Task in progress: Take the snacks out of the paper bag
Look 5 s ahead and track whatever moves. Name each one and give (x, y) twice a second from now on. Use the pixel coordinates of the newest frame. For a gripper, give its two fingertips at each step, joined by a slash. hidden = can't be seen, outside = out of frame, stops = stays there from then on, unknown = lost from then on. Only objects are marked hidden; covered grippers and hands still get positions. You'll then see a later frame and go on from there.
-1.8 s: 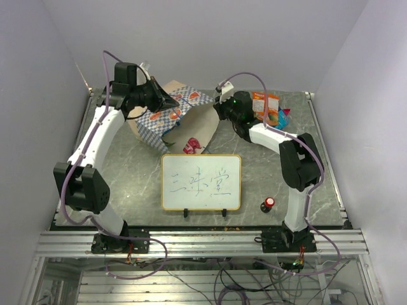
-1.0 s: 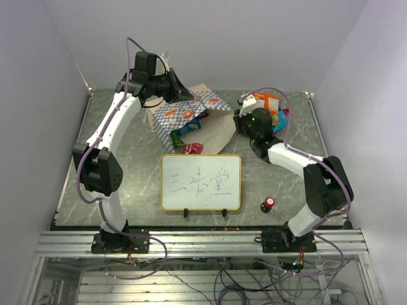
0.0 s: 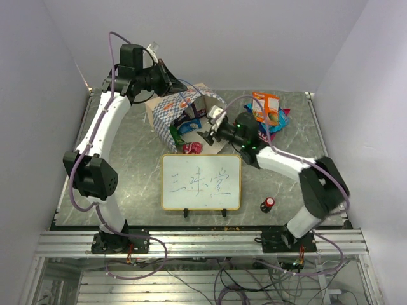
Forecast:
purple snack packet: (195, 109) (192, 109) hidden (189, 102) (186, 108) (186, 110) hidden hidden (189, 100) (187, 100) (182, 107)
green snack packet: (176, 135) (177, 135) (175, 129) (179, 133) (179, 132) (179, 132) (179, 132) (175, 129) (178, 132) (184, 133) (186, 132)
small red snack packet: (193, 149) (193, 148) (193, 141) (193, 140) (193, 140) (194, 141) (193, 140) (189, 138) (190, 142) (195, 144) (198, 143)
robot's left gripper: (186, 88)/(186, 88) (187, 82)/(187, 82) (191, 81)/(191, 81) (193, 79)/(193, 79) (191, 86)/(191, 86) (190, 87)/(190, 87) (192, 86)/(192, 86) (196, 87)/(196, 87) (185, 82)/(185, 82) (180, 68)/(180, 68) (174, 63)/(174, 63)
robot's right gripper: (196, 131)/(205, 117) (180, 122)/(189, 110) (172, 120)/(181, 108) (168, 124)/(175, 111) (175, 128)/(183, 115) (173, 135)/(181, 122) (164, 116)/(175, 103) (165, 105)/(171, 100) (171, 104)/(171, 104) (172, 103)/(173, 102) (175, 100)/(176, 99)

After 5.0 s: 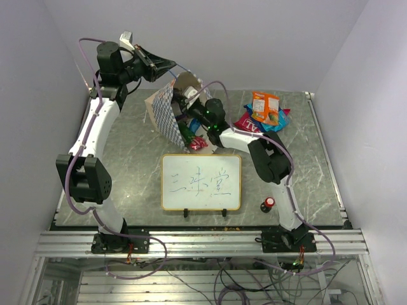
purple snack packet: (182, 107) (185, 107) (206, 111) (285, 102) (289, 153) (288, 154) (289, 154) hidden (290, 154) stops
purple snack packet: hidden (184, 105) (186, 105) (188, 105) (188, 105) (190, 107) (190, 107) (190, 108) (190, 109) (193, 109) hidden
small blue snack packet: (195, 125) (197, 125) (198, 123) (200, 121) (200, 121) (202, 121) (202, 121) (202, 121) (202, 121) (202, 122) hidden
small red snack packet: (198, 143) (197, 145) (197, 144) (197, 144) (197, 144) (198, 147) (198, 147) (198, 148) (198, 149) (197, 148) (190, 147)
robot's left gripper: (174, 62)/(174, 62) (174, 62)/(174, 62) (174, 73)/(174, 73) (174, 77)/(174, 77) (174, 77)/(174, 77) (181, 83)/(181, 83) (181, 92)/(181, 92) (181, 92)/(181, 92) (184, 93)/(184, 93) (185, 87)/(185, 87) (186, 94)/(186, 94)
robot's right gripper: (176, 98)/(176, 97) (183, 97)/(183, 96) (207, 98)/(208, 97) (295, 93)/(296, 93) (299, 147)/(300, 148) (294, 145)/(300, 152) (284, 120)/(301, 125) (205, 136)/(211, 122) (181, 140)/(183, 126) (174, 142)/(176, 124) (173, 132)/(174, 126)

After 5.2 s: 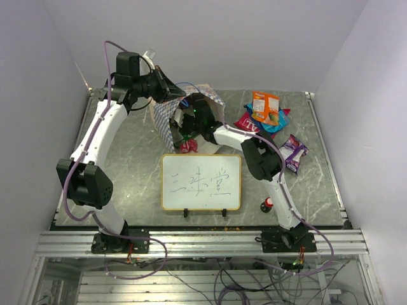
green snack packet: (181, 133) (179, 132) (177, 131) (177, 129) (177, 124) (182, 121) (214, 128) (265, 134) (286, 146) (294, 151) (293, 151)
small red snack packet: (188, 146) (188, 146) (188, 146) (188, 146) (186, 140) (182, 128) stops
robot's left gripper: (185, 93)/(185, 93) (182, 91)/(182, 91) (183, 91)/(183, 91) (183, 91)/(183, 91) (177, 89)/(177, 89) (175, 84)/(175, 84) (174, 86)/(174, 86) (175, 92)/(175, 92) (181, 97)/(181, 97) stops
robot's right gripper: (173, 126)/(173, 125) (173, 132)/(176, 117) (172, 135)/(175, 122) (172, 124)/(172, 124) (175, 121)/(175, 121) (182, 117)/(182, 116) (209, 129)/(209, 128) (264, 128)/(264, 128) (297, 145)/(298, 144) (295, 143)/(296, 143) (294, 145)/(294, 145)

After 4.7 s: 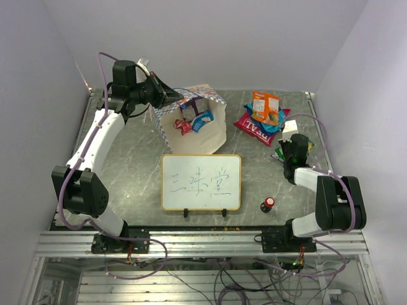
purple snack packet: (194, 107) (194, 107) (194, 107) (193, 107) (193, 107) (193, 107) (193, 104) (193, 102) (193, 103) (189, 117) (185, 114)
small blue snack packet: (202, 121) (202, 121) (202, 121) (202, 121) (202, 121) (202, 120) (202, 120) (201, 123) (200, 125) (201, 135) (201, 133)
small red snack packet: (182, 126) (182, 126) (182, 126) (182, 126) (182, 126) (182, 127) (183, 126) (184, 124) (182, 126) (185, 135) (185, 130)
robot's left gripper: (183, 97)/(183, 97) (183, 97)/(183, 97) (183, 97)/(183, 97) (184, 93)/(184, 93) (187, 91)/(187, 91) (190, 90)/(190, 90) (194, 91)/(194, 91) (194, 90)/(194, 90) (195, 86)/(195, 86) (191, 81)/(191, 81) (183, 76)/(183, 76)
robot's right gripper: (293, 144)/(294, 144) (293, 146)/(295, 145) (290, 131)/(305, 128) (219, 145)/(228, 132) (182, 124)/(194, 113) (182, 121)/(193, 111) (184, 115)/(196, 105) (191, 109)/(194, 107) (191, 111)/(191, 110) (190, 118)/(190, 118) (188, 114)/(188, 114)

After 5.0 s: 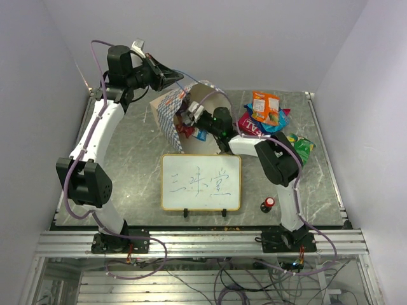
purple snack packet: (184, 114) (185, 111) (188, 112) (190, 114) (202, 116) (234, 120) (282, 126) (294, 142) (295, 148) (287, 156) (274, 172)
small blue snack packet: (201, 133) (194, 129) stops
small red snack packet: (185, 130) (180, 129) (176, 130) stops
robot's left gripper: (182, 75)/(182, 75) (181, 75)/(181, 75) (181, 74)/(181, 74) (181, 74)/(181, 74) (181, 73)/(181, 73) (179, 74)/(179, 74) (179, 77)/(179, 77) (180, 78)/(180, 78) (182, 78)/(182, 78) (187, 84)/(187, 84) (188, 85)/(188, 85)
robot's right gripper: (188, 113)/(188, 113) (190, 111)/(191, 110) (194, 112)/(194, 111) (195, 112)/(195, 112) (207, 118)/(207, 118) (238, 121)/(238, 120) (289, 129)/(290, 129) (295, 145)/(295, 144) (291, 146)/(292, 146) (284, 141)/(296, 137) (255, 129)/(268, 120)

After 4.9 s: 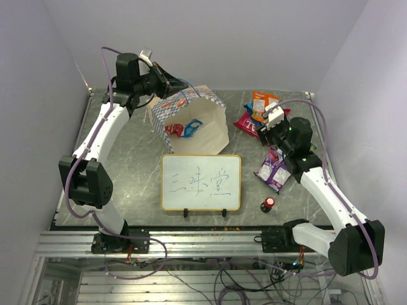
small blue snack packet: (191, 128) (191, 128) (191, 128) hidden hidden hidden (216, 126) (248, 131) hidden hidden (280, 177)
robot's left gripper: (188, 85)/(188, 85) (189, 85)/(189, 85) (190, 81)/(190, 81) (192, 77)/(192, 77) (193, 80)/(193, 80) (192, 84)/(192, 84) (188, 82)/(188, 82) (186, 86)/(186, 86) stops
robot's right gripper: (258, 128)/(270, 120) (219, 137)/(227, 124) (188, 133)/(197, 121) (187, 141)/(196, 130) (190, 133)/(191, 132) (198, 130)/(199, 130) (213, 128)/(213, 127) (248, 137)/(249, 137) (282, 154)/(282, 154) (269, 161)/(270, 161) (261, 162)/(267, 163)

